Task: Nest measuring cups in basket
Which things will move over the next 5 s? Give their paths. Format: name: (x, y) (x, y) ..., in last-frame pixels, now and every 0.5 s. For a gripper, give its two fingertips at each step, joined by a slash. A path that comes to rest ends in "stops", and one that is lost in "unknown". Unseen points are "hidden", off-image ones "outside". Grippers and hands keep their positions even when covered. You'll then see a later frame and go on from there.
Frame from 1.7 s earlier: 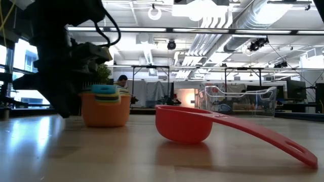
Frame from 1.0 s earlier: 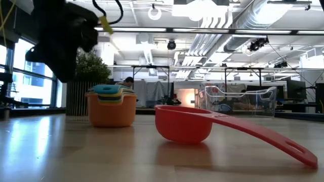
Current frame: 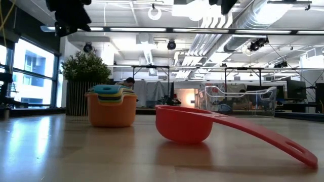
red measuring cup: (210, 127) (210, 127) (210, 127) (210, 127) (210, 127) (210, 127) (205, 117) (150, 56) (129, 40) (122, 51) (114, 65)
robot's left gripper: (90, 31)/(90, 26) (91, 32)/(91, 26) (91, 32)/(92, 27) (92, 34)/(93, 28) (93, 34)/(94, 29) (93, 34)/(94, 29) (93, 34)/(94, 29) (92, 35)/(93, 30) (90, 30)/(91, 25) (85, 24)/(85, 19) (80, 30)/(80, 26)
robot's right gripper: (213, 9)/(223, 17) (209, 61)/(219, 70) (205, 81)/(214, 90) (195, 87)/(203, 97) (186, 99)/(194, 107) (189, 122)/(197, 129) (193, 126)/(194, 127) (155, 68)/(156, 68) (143, 50)/(144, 50) (124, 55)/(124, 55) (124, 77)/(124, 77)

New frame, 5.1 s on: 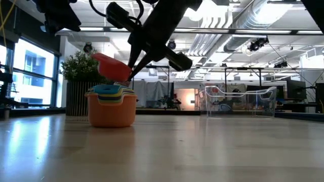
red measuring cup: (113, 68) (112, 79) (112, 80) (107, 84) (102, 88) (102, 88) (102, 88) (102, 88) (102, 88) (110, 88) (115, 88)
robot's left gripper: (80, 30)/(80, 26) (80, 30)/(80, 26) (80, 30)/(80, 26) (80, 30)/(80, 26) (72, 31)/(73, 25) (70, 44)/(71, 38) (73, 65)/(77, 60) (70, 85)/(76, 78) (67, 95)/(73, 88) (94, 92)/(100, 84) (95, 88)/(101, 80)
robot's right gripper: (127, 78)/(127, 78) (125, 91)/(125, 91) (126, 90)/(126, 91) (128, 85)/(135, 88) (128, 52)/(134, 56) (160, 13)/(164, 16) (168, 11)/(172, 14) (170, 12)/(173, 15) stops

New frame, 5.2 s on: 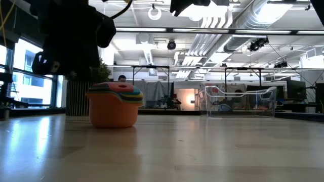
red measuring cup: (115, 88) (119, 89) (123, 89) stops
robot's left gripper: (92, 80)/(97, 71) (96, 103)/(102, 96) (107, 101)/(113, 94) (117, 63)/(122, 54) (124, 33)/(126, 25) (118, 13)/(119, 6) (118, 14)/(119, 8) (119, 17)/(120, 11) stops
robot's right gripper: (173, 13)/(176, 16) (173, 13)/(176, 16) (173, 13)/(176, 16) (186, 0)/(188, 4) outside (250, 13)/(255, 14) (296, 31)/(304, 31) outside outside outside outside

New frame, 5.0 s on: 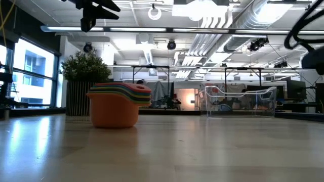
stack of nested colourful measuring cups: (116, 106) (116, 106) (116, 106) (116, 106) (116, 106) (116, 106) (116, 106) (116, 106) (116, 106) (124, 106) (136, 107)
red measuring cup: (123, 89) (123, 89) (123, 89) (123, 89) (123, 89) (123, 89) (123, 89) (123, 89) (123, 89) (129, 89) (141, 89)
blue measuring cup: hidden (240, 39) (205, 25) (166, 10) hidden (142, 1) (144, 7) (158, 5) (167, 3) (170, 5) (171, 7)
robot's left gripper: (119, 17)/(120, 12) (112, 4)/outside outside outside outside (94, 12)/(94, 5) (86, 36)/(87, 30) (80, 67)/(80, 62) (81, 93)/(83, 91) (84, 110)/(86, 108) (99, 116)/(102, 113)
robot's right gripper: outside (287, 63)/(287, 64) (203, 39)/(203, 39) (166, 12)/(166, 12) outside (143, 9)/(143, 9) (147, 22)/(147, 22) (160, 16)/(160, 16) (168, 13)/(168, 13) (171, 17)/(171, 17) (172, 19)/(172, 19)

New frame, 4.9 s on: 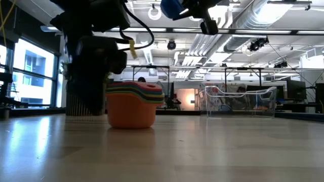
stack of nested colourful measuring cups: (133, 107) (147, 107) (155, 107) stops
red measuring cup: (139, 89) (151, 89) (159, 89) stops
blue measuring cup: (171, 7) (171, 7) (171, 3) (164, 4) (155, 24) (157, 56) (158, 70) (159, 75) (159, 81) (159, 85) (159, 85)
robot's left gripper: (95, 115)/(98, 113) (115, 109)/(118, 105) (120, 92)/(122, 86) (123, 56)/(124, 49) (125, 15)/(125, 7) (125, 15)/(125, 8) (126, 17)/(126, 9) (126, 17)/(126, 9) (125, 17)/(126, 10) (120, 24)/(120, 17) (114, 48)/(114, 42)
robot's right gripper: (172, 19)/(172, 19) (172, 19)/(172, 19) (172, 15)/(172, 15) (168, 10)/(168, 10) (160, 39)/(160, 39) (163, 73)/(163, 73) (165, 82)/(165, 83) (163, 85)/(167, 89) (160, 78)/(167, 83) (162, 65)/(168, 71) (166, 20)/(170, 26)

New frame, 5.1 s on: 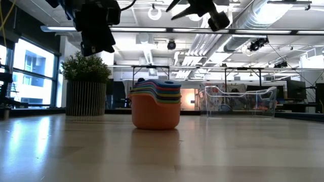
robot's left gripper: (114, 51)/(114, 45) (110, 40)/(109, 34) (94, 21)/(90, 13) (80, 16)/(75, 10) (77, 36)/(73, 31) (76, 43)/(73, 39) stops
robot's right gripper: (167, 13)/(171, 19) outside/(175, 5) outside/(174, 4) outside/(175, 5) outside outside outside outside (111, 19)/(116, 26) (111, 68)/(117, 73) (125, 78)/(130, 82)

